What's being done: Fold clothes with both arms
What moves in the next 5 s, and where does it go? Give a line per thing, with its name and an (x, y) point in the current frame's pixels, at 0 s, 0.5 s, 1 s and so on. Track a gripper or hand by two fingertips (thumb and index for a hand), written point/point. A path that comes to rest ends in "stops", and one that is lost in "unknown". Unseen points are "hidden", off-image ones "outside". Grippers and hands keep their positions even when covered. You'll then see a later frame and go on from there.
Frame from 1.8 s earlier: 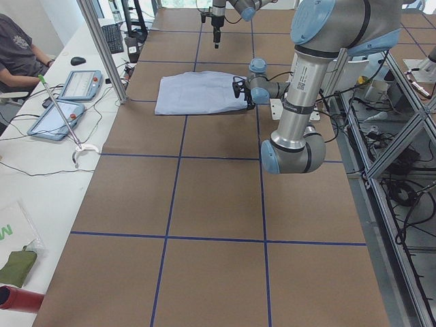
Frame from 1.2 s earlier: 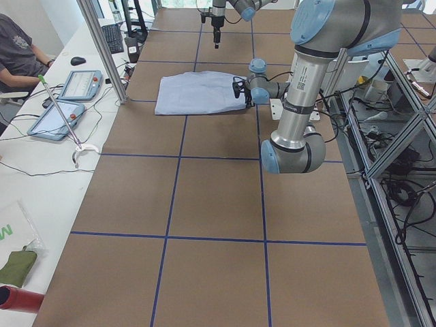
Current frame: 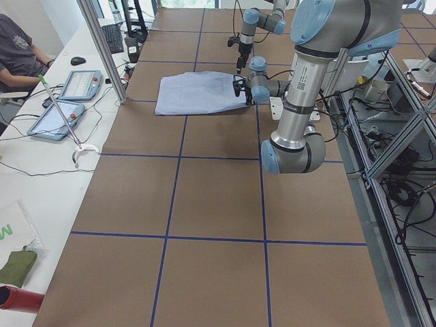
robot's left gripper: (247, 105)/(247, 105) (248, 105)/(248, 104) (248, 104)/(248, 104) (248, 104)/(248, 104) (248, 104)/(248, 104) (248, 104)/(248, 103) (248, 104)/(248, 104) (248, 104)/(248, 104) (248, 104)/(247, 104) (248, 102)/(248, 102) (250, 95)/(250, 95)
robot's right gripper: (239, 74)/(243, 68) (242, 83)/(248, 75) (240, 84)/(246, 76) (239, 84)/(245, 76) (240, 84)/(246, 76) (241, 85)/(247, 77) (241, 85)/(246, 77) (242, 84)/(245, 81) (244, 83)/(244, 83) (244, 82)/(244, 82) (247, 78)/(248, 78)

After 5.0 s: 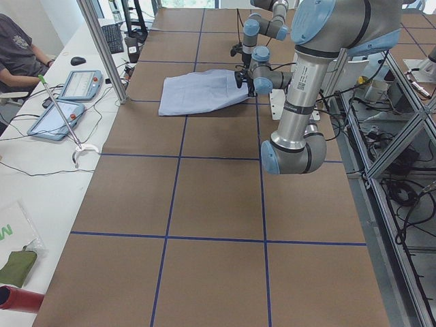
light blue shirt: (203, 92) (213, 93) (222, 94) (221, 95) (216, 96) (212, 97) (210, 97) stops
robot's left gripper: (250, 96)/(250, 96) (257, 90)/(257, 90) (269, 87)/(269, 87) (260, 86)/(260, 86) (232, 87)/(232, 87) (210, 93)/(210, 93) (202, 100)/(202, 100) (197, 100)/(197, 100) (194, 102)/(194, 102) (190, 107)/(189, 97) (187, 109)/(186, 96)
robot's right gripper: (247, 79)/(247, 79) (257, 71)/(257, 71) (264, 66)/(264, 66) (247, 63)/(247, 63) (227, 62)/(227, 62) (212, 65)/(212, 65) (203, 71)/(203, 71) (199, 77)/(199, 77) (197, 78)/(199, 76) (191, 73)/(197, 67) (194, 75)/(199, 68)

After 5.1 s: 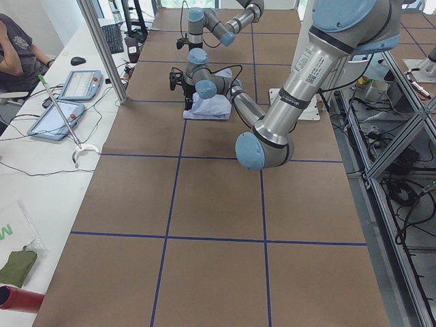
hand on the left: (3, 26)/(1, 21) outside outside outside outside outside outside outside (49, 64)/(53, 63) outside outside
robot's left gripper: (186, 110)/(186, 96) (187, 112)/(187, 98) (187, 113)/(187, 99) (188, 114)/(187, 100) (188, 115)/(188, 101) (188, 115)/(188, 101) (188, 114)/(188, 100) (189, 113)/(188, 99) (188, 113)/(187, 99) (183, 123)/(185, 108) (178, 152)/(184, 136)
robot's right gripper: (194, 76)/(198, 70) (197, 80)/(195, 73) (201, 86)/(198, 79) (201, 89)/(198, 83) (200, 88)/(198, 84) (196, 85)/(196, 84) (190, 81)/(190, 81) (186, 84)/(185, 81) (183, 79)/(181, 71) (185, 53)/(184, 45) (201, 29)/(198, 21)

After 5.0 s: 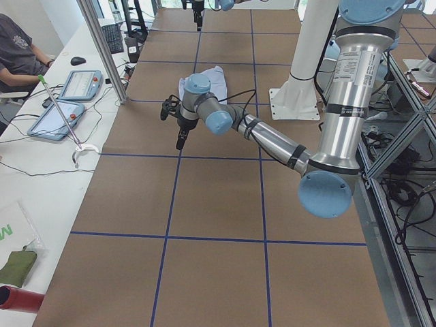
hand on the left: outside outside outside outside outside (46, 68)/(50, 69) (47, 71)/(51, 73) (48, 76)/(52, 78) (49, 80)/(53, 83) (52, 80)/(57, 84) (56, 79)/(61, 83)
robot's left gripper: (179, 149)/(184, 133) (174, 198)/(185, 180) (176, 245)/(188, 222) (174, 249)/(187, 227) (179, 247)/(188, 223) (191, 238)/(196, 214) (196, 240)/(201, 215) (198, 244)/(202, 220) stops
robot's right gripper: (199, 31)/(197, 23) (213, 11)/(210, 4) (222, 4)/outside (226, 5)/outside stops

